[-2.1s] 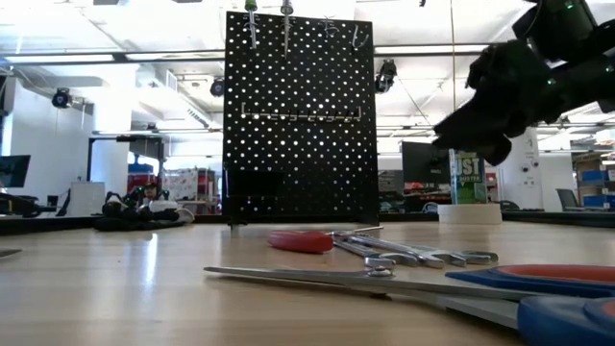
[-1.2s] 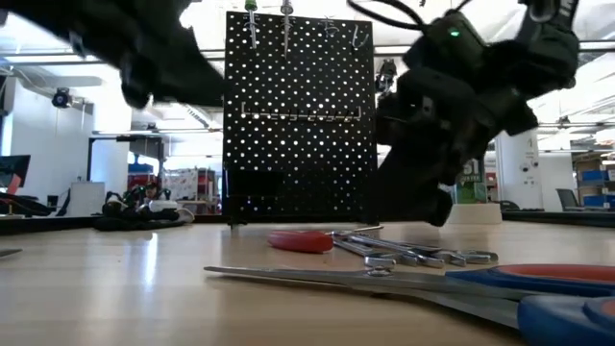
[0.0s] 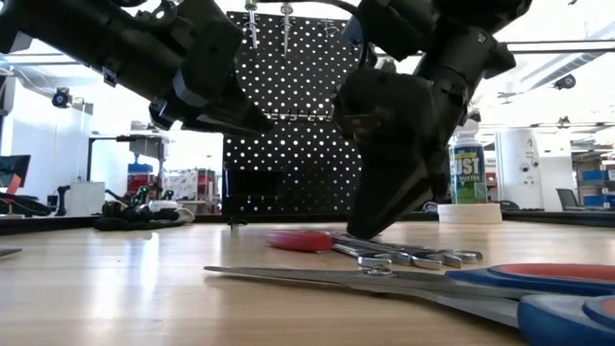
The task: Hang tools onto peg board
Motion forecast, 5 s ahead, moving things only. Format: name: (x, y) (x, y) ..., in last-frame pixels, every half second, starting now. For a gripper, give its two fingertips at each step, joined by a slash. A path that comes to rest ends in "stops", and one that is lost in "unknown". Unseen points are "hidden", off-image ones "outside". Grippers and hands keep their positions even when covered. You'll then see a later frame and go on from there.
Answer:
silver combination wrench: (394, 251) (394, 251) (394, 251) (386, 252) (382, 253) (387, 249) (384, 236) (379, 104) (376, 30) (379, 39) (380, 43)
silver combination wrench: (411, 249) (430, 244) (430, 244) (430, 244) (430, 244) (430, 244) (430, 244) (435, 244) stops
silver combination wrench: (365, 254) (365, 254) (365, 254) (354, 256) (350, 257) (350, 256) (356, 253) (363, 250) stops
red-handled screwdriver: (319, 240) (317, 240) (317, 240) (310, 240) (307, 240) (304, 240) (264, 244) stops
robot's left gripper: (257, 131)/(270, 127) (254, 136)/(267, 132) (240, 139)/(251, 137) (232, 126)/(241, 123) (228, 126)/(238, 124) (227, 125)/(238, 123) (224, 127)/(234, 124) (216, 139)/(229, 138) (224, 146)/(238, 144) (227, 152)/(241, 150) (229, 156)/(243, 154)
robot's right gripper: (367, 254)/(373, 257) (376, 185)/(383, 192) (354, 223)/(363, 229) (368, 226)/(378, 233) (338, 223)/(353, 233) (352, 251)/(356, 253) (360, 245)/(360, 245) (345, 54)/(345, 54) (364, 29)/(364, 29) (371, 35)/(371, 35) (374, 43)/(374, 43)

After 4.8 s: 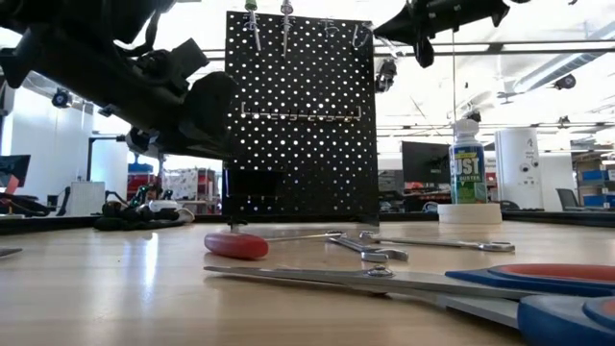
silver combination wrench: (381, 39) (379, 48) (375, 56) (369, 64) (364, 72) stops
silver combination wrench: (437, 243) (437, 243) (437, 243) (437, 243) (437, 243) (437, 243) (437, 243) (437, 243) (448, 243) (451, 237) (448, 233)
robot's left gripper: (228, 155)/(242, 153) (230, 158)/(244, 156) (234, 156)/(248, 153) (246, 140)/(260, 136) (237, 145)/(250, 143) (286, 112)/(299, 104) (285, 123)/(299, 119) (272, 139)/(287, 135) (251, 175)/(266, 175) (251, 184)/(266, 185) (253, 181)/(268, 181)
robot's right gripper: (375, 35)/(375, 35) (374, 50)/(374, 50) (379, 71)/(379, 77) (398, 82)/(400, 102) (422, 118)/(420, 139) (420, 125)/(410, 152) (380, 236)/(379, 245) (366, 247)/(367, 248) (365, 247)/(368, 247) (388, 254)/(388, 251) (380, 224)/(379, 224)

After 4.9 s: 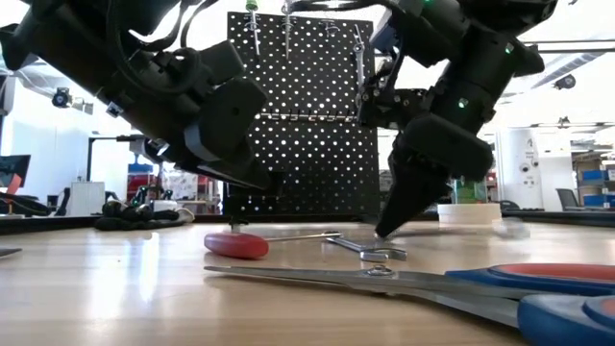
silver combination wrench: (452, 232) (431, 237) (431, 237) (425, 237) (419, 236) (418, 235) (418, 235) (418, 235) (418, 235) (421, 235) (435, 232)
robot's left gripper: (252, 182)/(267, 183) (258, 175)/(274, 174) (260, 174)/(275, 173) (260, 174)/(276, 173) (260, 174)/(276, 173) (281, 185)/(296, 188) (319, 206)/(335, 206) (341, 191)/(358, 191) (348, 202)/(363, 200) (353, 214)/(368, 214) (378, 241)/(395, 241)
robot's right gripper: (385, 240)/(385, 239) (360, 122)/(360, 122) (382, 248)/(379, 241) (380, 246)/(380, 246) (384, 226)/(384, 226) (412, 206)/(412, 206) (456, 174)/(456, 178) (474, 185)/(479, 202) (485, 224)/(494, 238) (483, 226)/(494, 241) (480, 221)/(492, 236)

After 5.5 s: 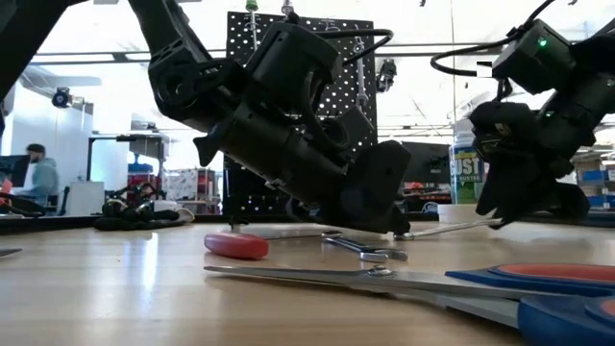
silver combination wrench: (449, 229) (457, 223) (466, 223) (471, 235) (462, 228) (422, 168) (393, 109) (375, 66) (374, 42) (375, 44) (368, 48)
robot's left gripper: (382, 240)/(399, 241) (381, 240)/(398, 241) (381, 240)/(399, 241) (381, 240)/(398, 240) (382, 232)/(399, 232) (388, 136)/(404, 129) (343, 49)/(356, 36) (297, 101)/(310, 91) (272, 94)/(281, 79) (263, 105)/(273, 91) (265, 104)/(274, 90)
robot's right gripper: (481, 216)/(492, 228) (474, 214)/(482, 227) (486, 218)/(489, 225) (498, 263)/(499, 264) (477, 232)/(477, 232) (432, 179)/(432, 179) (402, 138)/(402, 138) (375, 77)/(375, 77) (372, 46)/(372, 46) (371, 47)/(371, 47) (361, 48)/(361, 48)

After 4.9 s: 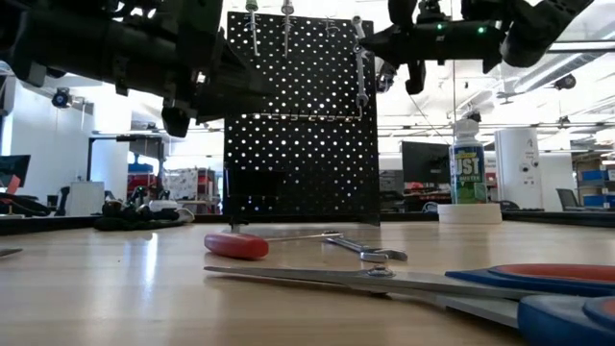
silver combination wrench: (367, 46) (370, 58) (368, 64) (360, 71) stops
red-handled screwdriver: (268, 244) (268, 244) (268, 244) (268, 244) (268, 244) (268, 244) (268, 244) (268, 244) (268, 244) (266, 244) (250, 240)
robot's left gripper: (265, 104)/(274, 90) (265, 105)/(274, 91) (265, 105)/(274, 92) (264, 109)/(273, 96) (260, 123)/(270, 111) (255, 150)/(264, 136) (323, 162)/(334, 150) (379, 187)/(383, 171) (369, 206)/(374, 189) (336, 244)/(348, 240) (325, 254)/(339, 252)
robot's right gripper: (361, 46)/(361, 46) (364, 58)/(364, 58) (364, 69)/(364, 69) (359, 93)/(367, 107) (371, 131)/(374, 148) (370, 197)/(376, 212) (372, 200)/(376, 211) (372, 206)/(375, 212) (362, 196)/(368, 205) (360, 194)/(366, 204) (345, 228)/(354, 239)

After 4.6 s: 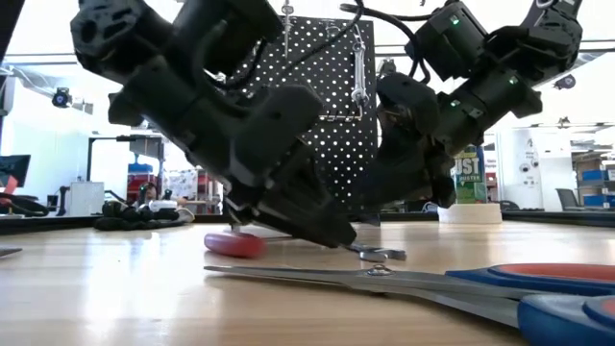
silver combination wrench: (365, 249) (361, 247) (360, 248) (374, 245) (388, 243) (400, 241) (408, 239) (408, 240) (418, 238) (458, 230) (469, 231)
red-handled screwdriver: (264, 243) (247, 239) stops
robot's left gripper: (337, 243)/(350, 239) (318, 258)/(332, 257) (313, 257)/(327, 258) (313, 260)/(328, 262) (318, 264)/(333, 266) (318, 264)/(333, 265) (320, 261)/(336, 263) (338, 250)/(353, 252) (362, 237)/(377, 238) (409, 263)/(428, 268) (407, 250)/(425, 254)
robot's right gripper: (357, 194)/(363, 204) (338, 227)/(348, 239) (337, 223)/(344, 235) (340, 230)/(346, 237) (334, 224)/(342, 234) (336, 222)/(340, 228) (337, 197)/(339, 204) (420, 195)/(424, 201) (421, 223)/(438, 242) (398, 229)/(410, 243) (410, 235)/(410, 235)

